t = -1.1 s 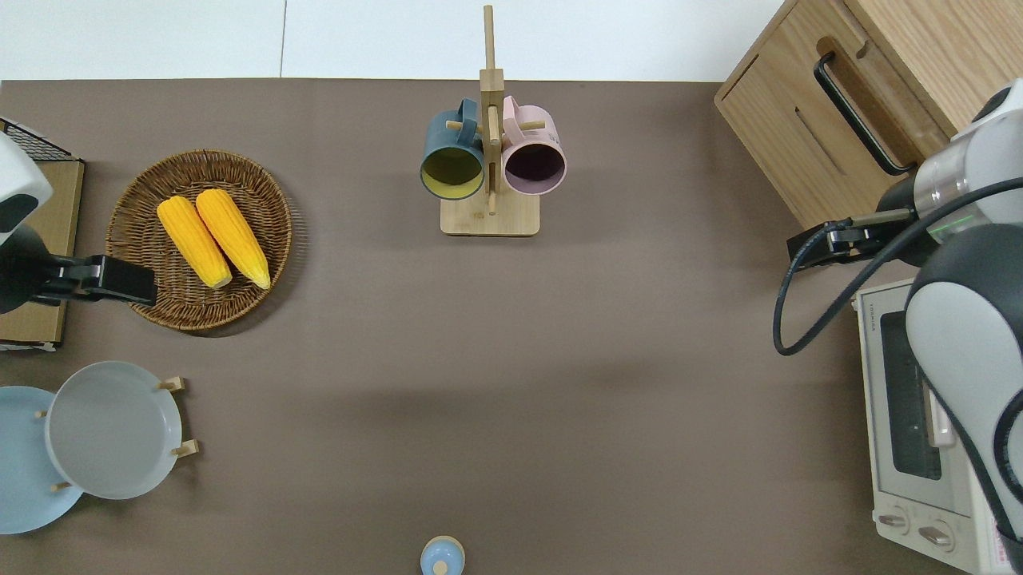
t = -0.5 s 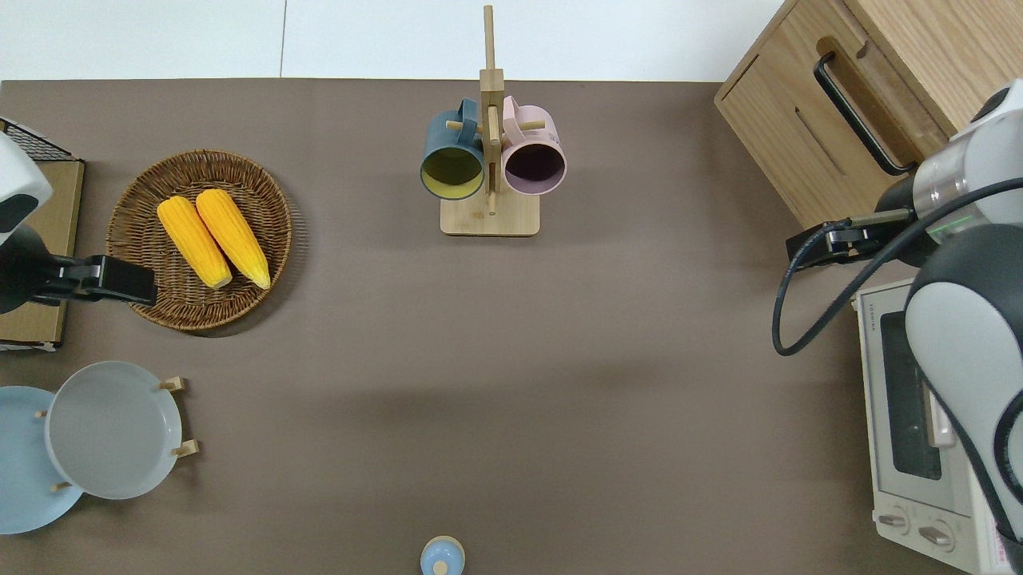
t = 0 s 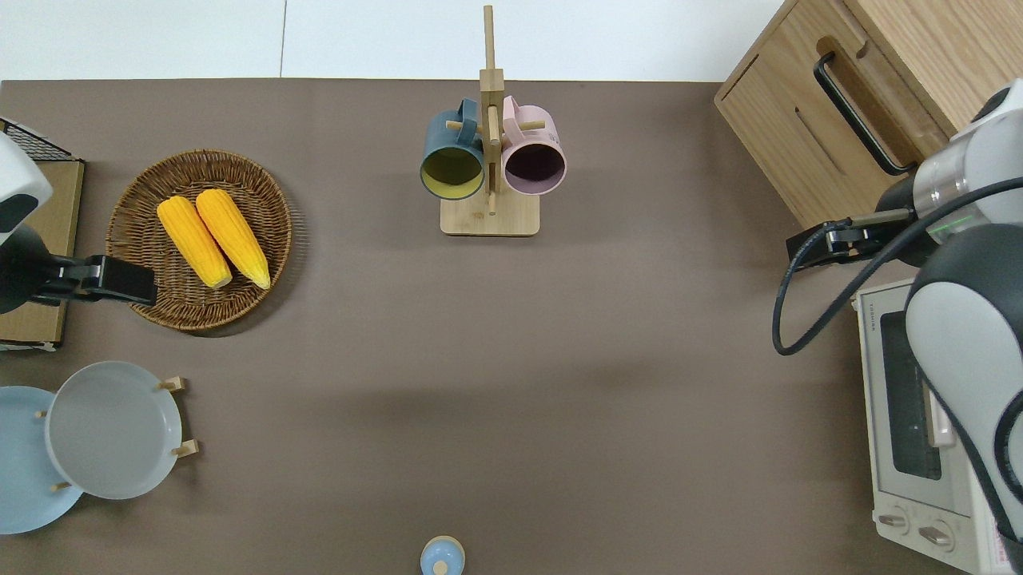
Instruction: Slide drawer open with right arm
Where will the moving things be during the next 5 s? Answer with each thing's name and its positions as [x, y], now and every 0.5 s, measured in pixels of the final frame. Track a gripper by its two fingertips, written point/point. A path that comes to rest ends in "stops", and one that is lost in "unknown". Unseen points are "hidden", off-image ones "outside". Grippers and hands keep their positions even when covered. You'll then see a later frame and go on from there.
wooden drawer with black handle: [964, 67] [964, 67] [964, 67] [964, 67] [964, 67] [964, 67] [964, 67] [964, 67] [959, 70] [924, 90] [868, 122]
right gripper: [790, 243]/[794, 264] [793, 228]/[798, 248] [796, 212]/[802, 233] [875, 113]/[885, 131] [860, 82]/[871, 99] [851, 84]/[861, 100] [866, 86]/[876, 101] [868, 99]/[876, 111] [859, 108]/[867, 120] [824, 130]/[831, 141] [765, 166]/[771, 177]

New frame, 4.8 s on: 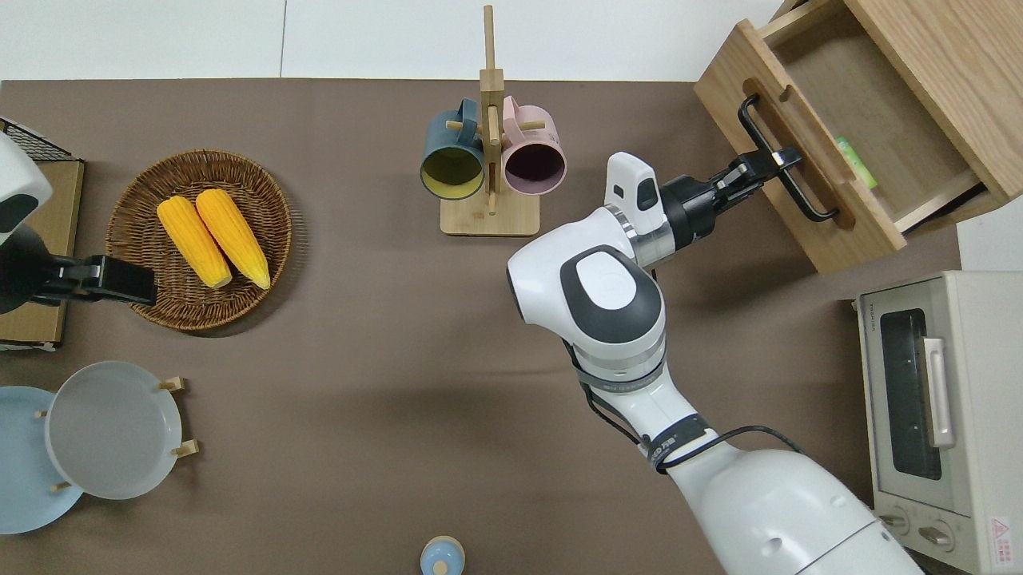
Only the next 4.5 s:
wooden drawer with black handle: [892, 109] [831, 142] [803, 160] stops
right gripper: [791, 150]/[798, 161] [725, 189]/[731, 201] [691, 207]/[698, 218] [684, 202]/[691, 214] [673, 216]/[678, 228] [680, 246]/[685, 260] [743, 268]/[746, 287] [767, 239]/[770, 260] [790, 210]/[793, 233] [802, 195]/[806, 219]

